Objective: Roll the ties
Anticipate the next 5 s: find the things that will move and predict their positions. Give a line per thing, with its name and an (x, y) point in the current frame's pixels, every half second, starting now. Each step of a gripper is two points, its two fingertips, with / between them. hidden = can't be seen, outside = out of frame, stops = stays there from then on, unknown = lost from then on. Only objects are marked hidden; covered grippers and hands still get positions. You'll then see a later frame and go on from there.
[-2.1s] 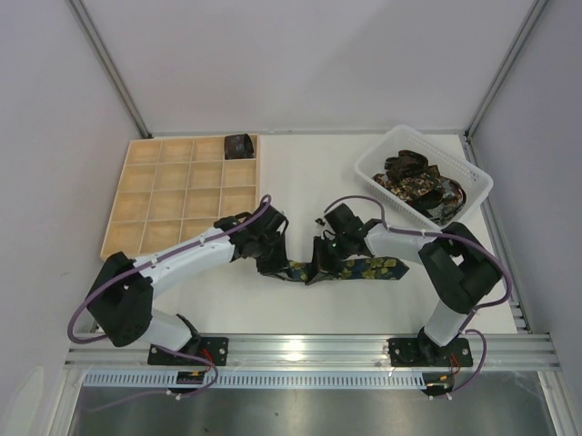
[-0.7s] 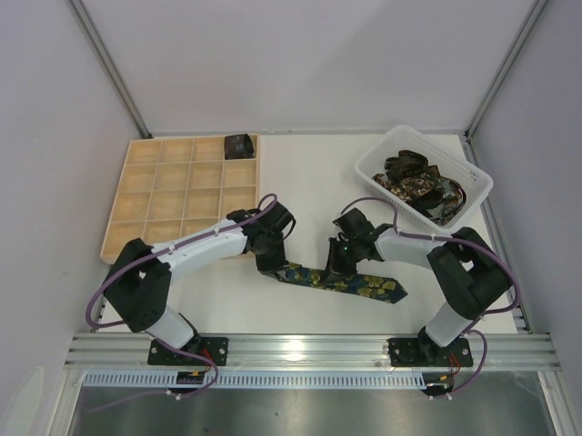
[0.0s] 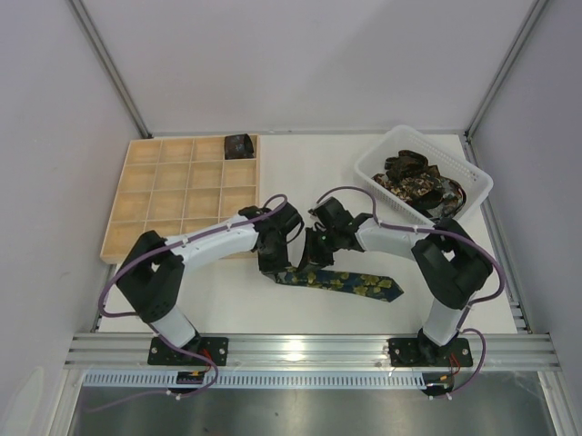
navy tie with yellow flowers: (339, 282) (344, 278) (348, 274) (352, 271) (356, 268) (360, 262) (359, 261) (359, 261) (366, 261) stops
robot's left gripper: (281, 279)/(281, 279) (292, 279)/(292, 279) (306, 279)/(308, 279) (313, 278)/(316, 278) (316, 277)/(332, 277) (316, 274)/(339, 276) (307, 257)/(318, 259) (298, 256)/(299, 256) (323, 249)/(324, 249) (326, 253)/(327, 252) (326, 254)/(328, 254)
robot's right gripper: (299, 271)/(299, 271) (297, 272)/(297, 272) (307, 278)/(307, 278) (320, 270)/(320, 270) (339, 275)/(339, 275) (340, 261)/(340, 261) (342, 255)/(342, 255) (335, 247)/(338, 248) (331, 248)/(341, 252) (331, 248)/(341, 252) (332, 252)/(340, 256)

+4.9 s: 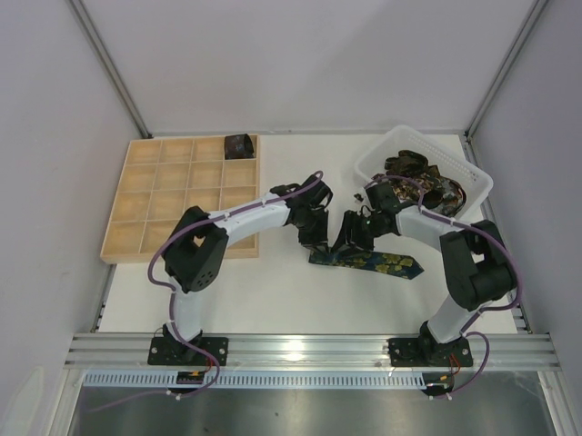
navy tie with yellow flowers: (366, 261) (366, 261) (366, 261) (366, 261) (366, 261) (355, 265) (343, 281) (337, 291) stops
robot's left gripper: (326, 254)/(327, 254) (324, 252)/(331, 252) (307, 243)/(324, 241) (311, 258)/(326, 257) (317, 257)/(326, 256) (319, 260)/(320, 260) (293, 291)/(295, 291) (290, 290)/(292, 290) stops
robot's right gripper: (332, 252)/(341, 256) (335, 254)/(337, 255) (337, 255)/(339, 255) (337, 254)/(338, 255) (336, 254)/(338, 254) (334, 255)/(337, 256) (344, 273)/(345, 273) (348, 281)/(349, 281) (317, 274)/(326, 275) (303, 285)/(315, 286) (298, 288)/(309, 290)

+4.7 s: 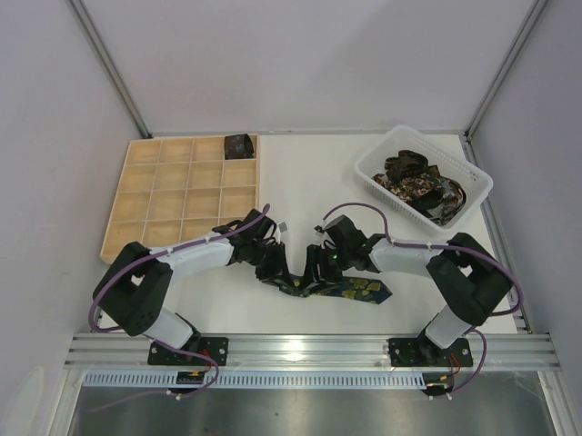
navy tie with yellow flowers: (336, 288) (335, 286) (335, 283) (336, 278) (338, 270) (338, 269) (340, 267) (331, 277) (321, 288) (325, 292) (326, 291)
robot's left gripper: (290, 287)/(292, 287) (289, 287)/(291, 286) (283, 288)/(296, 286) (282, 290)/(299, 287) (282, 286)/(299, 284) (286, 271)/(303, 270) (295, 267)/(302, 267) (286, 275)/(294, 274) (275, 277)/(284, 277) (279, 286)/(288, 287) (282, 285)/(291, 286)
robot's right gripper: (300, 288)/(312, 290) (299, 287)/(304, 288) (301, 284)/(304, 284) (304, 278)/(307, 278) (308, 271)/(311, 271) (307, 270)/(309, 271) (307, 268)/(310, 268) (327, 258)/(333, 260) (324, 282)/(328, 283) (312, 279)/(317, 281) (297, 285)/(297, 285)

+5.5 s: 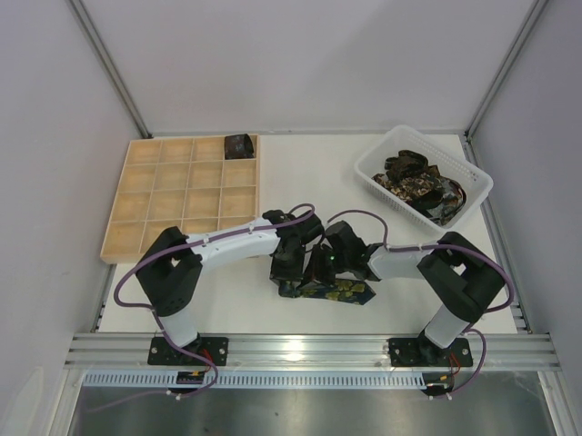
navy tie with yellow flowers: (326, 291) (331, 292) (335, 292) (336, 291) (336, 291) (336, 288) (336, 286) (335, 282) (335, 281) (332, 279) (329, 276)
robot's left gripper: (285, 286)/(294, 287) (293, 286)/(305, 288) (310, 286)/(324, 287) (317, 286)/(334, 287) (317, 286)/(337, 287) (299, 272)/(322, 273) (289, 278)/(312, 279) (302, 275)/(324, 277) (307, 276)/(326, 277) (306, 280)/(324, 280) (286, 275)/(312, 276)
robot's right gripper: (296, 287)/(296, 287) (303, 290)/(303, 290) (314, 296)/(314, 296) (340, 287)/(340, 287) (341, 284)/(341, 284) (324, 287)/(326, 288) (330, 286)/(331, 287) (331, 282)/(332, 282) (333, 281)/(333, 282) (332, 281)/(333, 281) (329, 266)/(330, 266)

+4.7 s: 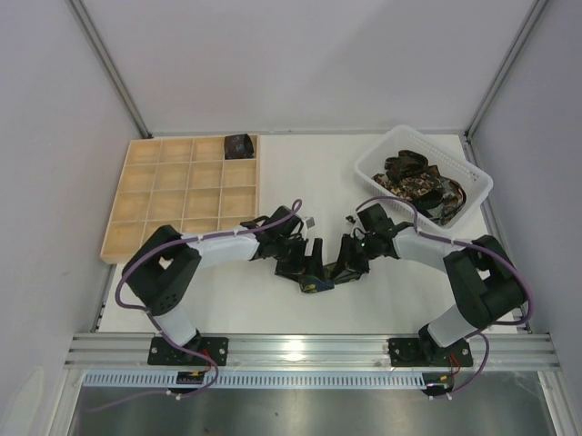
navy tie with yellow flowers: (330, 277) (328, 274) (328, 274) (327, 274) (325, 271) (322, 267) (322, 267) (319, 266) (317, 266) (313, 263) (308, 256)
robot's left gripper: (301, 280)/(324, 281) (278, 268)/(302, 270) (303, 245)/(304, 245) (303, 257)/(303, 257) (305, 270)/(305, 270) (303, 271)/(303, 271) (302, 262)/(302, 262) (304, 266)/(304, 266) (301, 259)/(301, 259) (299, 257)/(299, 257) (278, 239)/(292, 242)
robot's right gripper: (331, 277)/(332, 277) (331, 250)/(333, 251) (339, 295)/(339, 295) (318, 302)/(318, 302) (313, 296)/(313, 296) (324, 293)/(324, 293) (331, 290)/(331, 290) (320, 281)/(320, 281) (329, 290)/(329, 290) (321, 283)/(321, 283) (351, 254)/(351, 254)

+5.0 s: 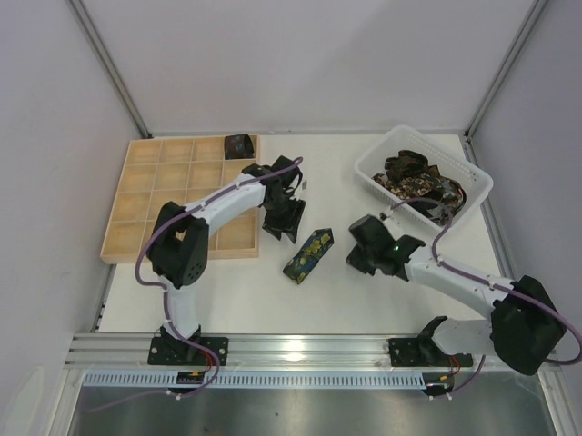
navy tie with yellow flowers: (308, 256) (308, 256) (312, 260) (312, 274) (311, 281) (311, 285) (312, 287) (312, 287) (312, 287) (313, 289) (322, 284)
robot's left gripper: (281, 238)/(294, 241) (261, 253)/(278, 253) (255, 272)/(272, 270) (253, 277)/(270, 275) (249, 287)/(266, 285) (246, 289)/(263, 285) (245, 294)/(262, 289) (252, 292)/(268, 288) (256, 291)/(271, 286) (259, 291)/(274, 286) (269, 281)/(288, 275)
robot's right gripper: (348, 262)/(348, 262) (324, 231)/(324, 231) (331, 249)/(331, 249) (331, 275)/(331, 275) (342, 264)/(342, 264) (342, 278)/(349, 280) (298, 281)/(316, 283) (294, 282)/(311, 284) (299, 285)/(308, 286) (306, 287)/(307, 287) (318, 284)/(320, 284)

